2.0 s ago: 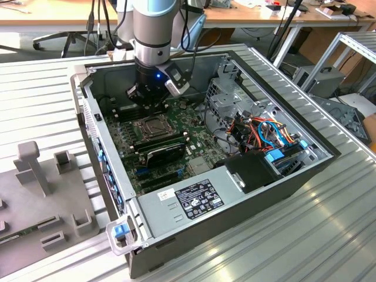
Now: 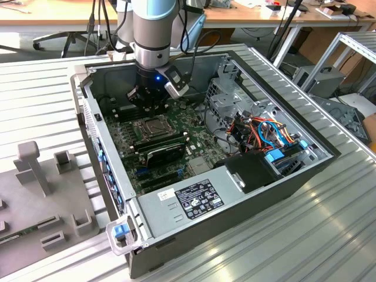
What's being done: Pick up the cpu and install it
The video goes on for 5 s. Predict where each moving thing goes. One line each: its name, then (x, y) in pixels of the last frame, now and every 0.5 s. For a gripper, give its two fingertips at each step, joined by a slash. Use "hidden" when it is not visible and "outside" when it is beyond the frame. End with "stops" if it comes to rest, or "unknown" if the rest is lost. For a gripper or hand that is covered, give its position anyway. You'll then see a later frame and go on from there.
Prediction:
gripper: (151, 113)/(151, 114) (151, 113)/(151, 113) (151, 113)/(151, 113) (151, 111)/(151, 111) (151, 110)/(150, 110) (149, 109)/(149, 109) (149, 107)/(149, 107) stops

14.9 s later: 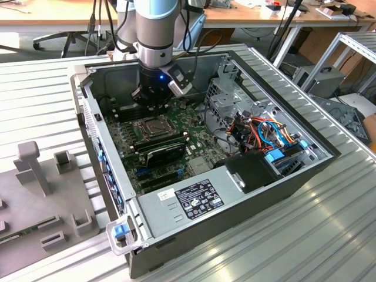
gripper: (156, 113)/(155, 113) (156, 113)/(155, 113) (155, 112)/(155, 112) (155, 112)/(155, 112) (155, 110)/(155, 110) (156, 107)/(156, 107) (156, 105)/(156, 105) (154, 106)/(153, 106) (155, 109)/(155, 109) (161, 120)/(161, 120) (161, 120)/(161, 120)

